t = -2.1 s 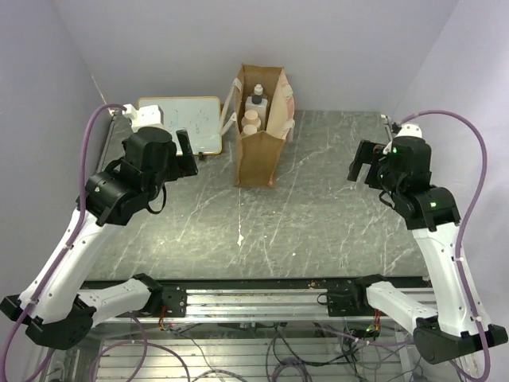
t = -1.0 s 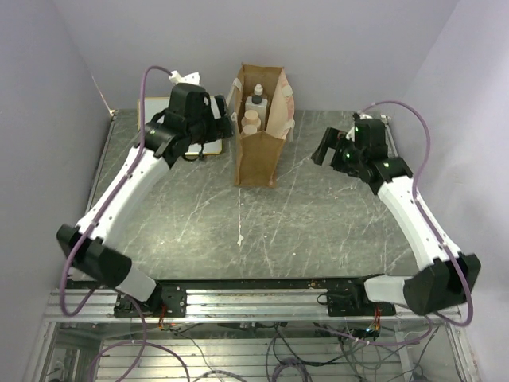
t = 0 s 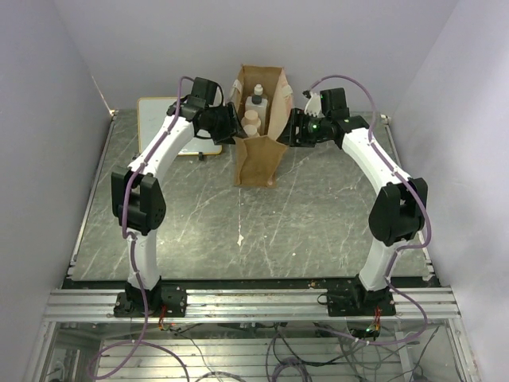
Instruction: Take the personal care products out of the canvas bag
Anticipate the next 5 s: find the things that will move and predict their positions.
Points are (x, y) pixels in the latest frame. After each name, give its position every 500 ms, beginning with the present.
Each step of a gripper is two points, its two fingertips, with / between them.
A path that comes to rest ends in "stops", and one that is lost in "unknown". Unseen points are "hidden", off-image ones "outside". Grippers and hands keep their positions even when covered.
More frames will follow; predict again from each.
brown canvas bag: (261, 127) (255, 136) (246, 166) (243, 180) (243, 180) (243, 180) (244, 184) stops
green bottle: hidden (247, 169) (234, 203) (226, 216) stops
cream bottle: (250, 143) (247, 153) (239, 184) (231, 197) (231, 197) (231, 197) (231, 197) (231, 197) (231, 197) hidden hidden
cream bottle: (251, 127) (250, 137) (244, 167) (241, 181) (241, 181) (241, 181) (241, 181) (241, 181) (241, 181) hidden hidden
white bottle with black cap: (256, 114) (256, 123) (253, 153) (252, 166) (252, 166) (252, 166) (252, 166) (252, 166) hidden hidden (252, 166)
clear bottle with white cap: (258, 99) (259, 108) (258, 137) (262, 150) (262, 150) (262, 150) (264, 153) (265, 154) hidden (265, 153) (265, 153)
robot's left gripper: (235, 143)/(247, 137) (240, 153)/(240, 153) (226, 184)/(226, 184) (206, 191)/(215, 187) (198, 188)/(219, 179) (201, 220)/(220, 210) (203, 228)/(221, 219) (201, 233)/(217, 225) (201, 234)/(215, 227) stops
robot's right gripper: (277, 143)/(288, 145) (269, 158)/(270, 157) (255, 206)/(256, 205) (241, 212)/(251, 206) (255, 184)/(276, 178) (252, 212)/(269, 207) (251, 224)/(269, 220) (251, 223)/(271, 215) (236, 190)/(260, 175) (217, 206)/(238, 189) (215, 216)/(233, 199)

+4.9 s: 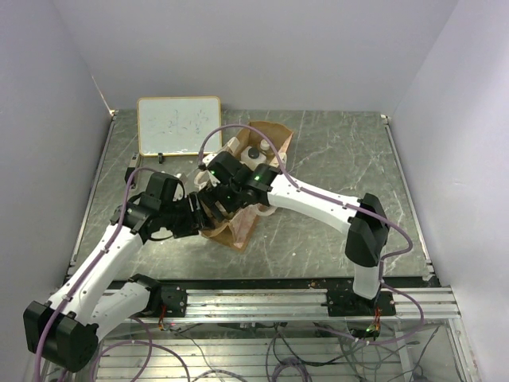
green bottle: (226, 216) hidden (226, 216) (226, 210) (227, 204) (235, 183) (274, 152) (324, 153) (336, 189) (334, 165) (330, 161)
robot's left gripper: (198, 232)/(213, 226) (195, 233)/(211, 227) (196, 233)/(215, 225) (198, 234)/(217, 226) (197, 233)/(217, 225) (197, 231)/(217, 223) (197, 231)/(217, 223) (196, 226)/(217, 219) (195, 223)/(216, 217) (191, 219)/(213, 214) (188, 218)/(211, 213)
robot's right gripper: (215, 216)/(233, 199) (215, 212)/(230, 198) (217, 210)/(228, 200) (217, 204)/(229, 195) (217, 192)/(230, 184) (229, 173)/(243, 171) (288, 123)/(298, 130) (341, 146)/(355, 152) (337, 178)/(352, 179) (332, 150)/(345, 151) (328, 147)/(341, 148)

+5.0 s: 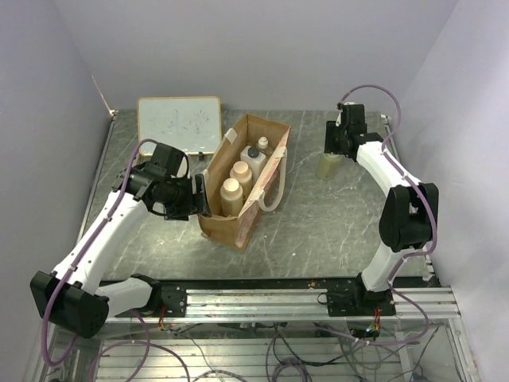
robot's left gripper: (188, 218)/(210, 213) (187, 211)/(210, 208) (194, 217)/(217, 209) (201, 232)/(222, 224) (199, 232)/(220, 227) (198, 229)/(220, 227) (197, 229)/(219, 227) stops
robot's right gripper: (328, 147)/(341, 148) (327, 139)/(352, 140) (327, 166)/(356, 171) (273, 150)/(298, 144) (223, 193)/(244, 184) (223, 193)/(244, 184) (221, 192)/(241, 183) (221, 192)/(238, 183) (222, 194)/(240, 184) stops

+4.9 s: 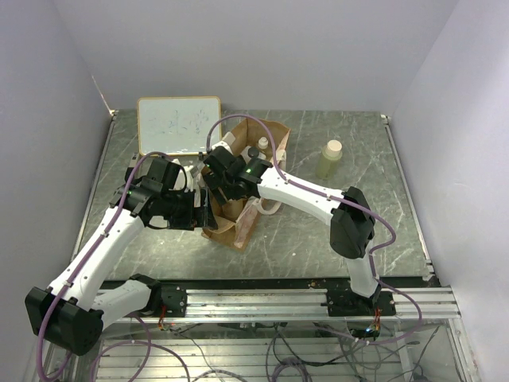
cream bottle: (231, 199) (231, 199) (231, 199) (231, 198) (234, 196) (241, 184) (256, 171) (300, 170) (341, 169) (361, 174) (356, 169)
robot's right gripper: (223, 197)/(243, 185) (223, 196)/(243, 184) (222, 195)/(242, 183) (222, 187)/(233, 181) (227, 187)/(239, 181) (241, 166)/(254, 167) (254, 141)/(264, 147) (338, 106)/(343, 117) (349, 160)/(359, 167) (366, 162)/(379, 166) (358, 154)/(370, 157)

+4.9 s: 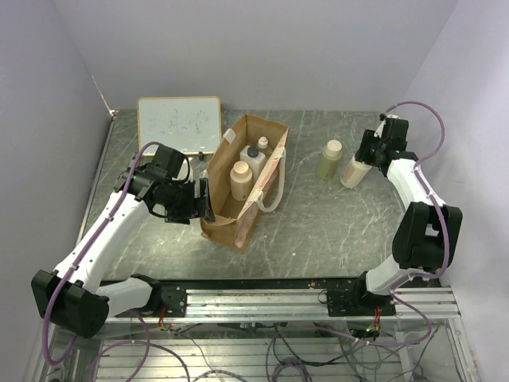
cream bottle: (241, 181) (241, 181) (241, 181) (241, 181) (241, 181) (241, 181) (241, 181) (241, 181) (241, 181) (240, 182) (252, 171)
robot's right gripper: (358, 155)/(371, 158) (350, 151)/(362, 153) (348, 143)/(371, 149) (317, 178)/(337, 185) (251, 140)/(273, 137) (234, 175)/(254, 169) (234, 175)/(251, 170) (233, 172)/(248, 167) (235, 172)/(248, 167) (234, 171)/(247, 168) (257, 154)/(269, 158)

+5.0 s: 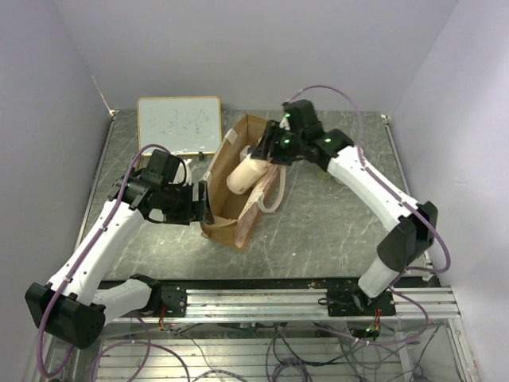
cream bottle: (248, 173) (323, 137) (363, 161) (374, 173) (374, 165) (371, 165) stops
robot's right gripper: (254, 155)/(266, 159) (344, 108)/(349, 119) (370, 158)/(380, 167) (385, 156)/(396, 164) (378, 153)/(389, 160) (370, 156)/(382, 162) (367, 156)/(380, 160) (366, 154)/(382, 161) (357, 165)/(378, 174) (299, 135)/(323, 136) (246, 155)/(267, 144)

